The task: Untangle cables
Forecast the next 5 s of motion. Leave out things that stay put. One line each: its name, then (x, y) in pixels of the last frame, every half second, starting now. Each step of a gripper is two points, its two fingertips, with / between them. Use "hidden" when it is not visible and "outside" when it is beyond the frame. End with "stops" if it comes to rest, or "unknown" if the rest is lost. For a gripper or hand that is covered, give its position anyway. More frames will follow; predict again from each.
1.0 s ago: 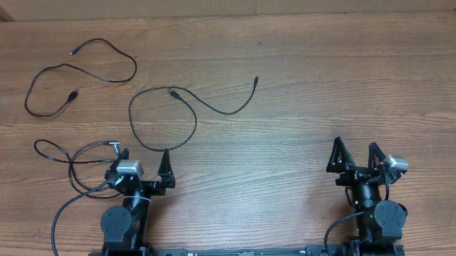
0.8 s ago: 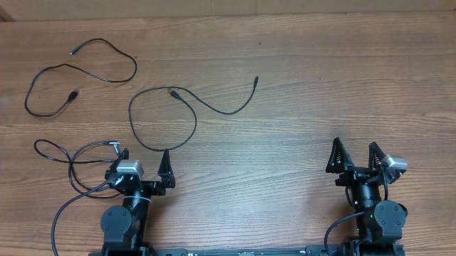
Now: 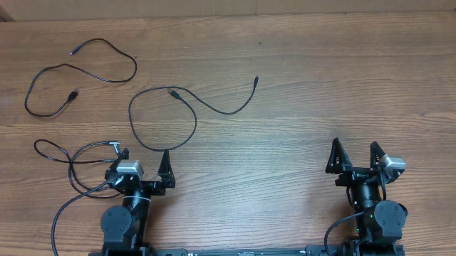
robot's right gripper: (338, 140)/(372, 143) (350, 138)/(379, 144) (343, 139)/(379, 144) (338, 141)/(376, 142) (338, 141)/(376, 142) (321, 145)/(358, 140) (314, 147)/(351, 140) stops

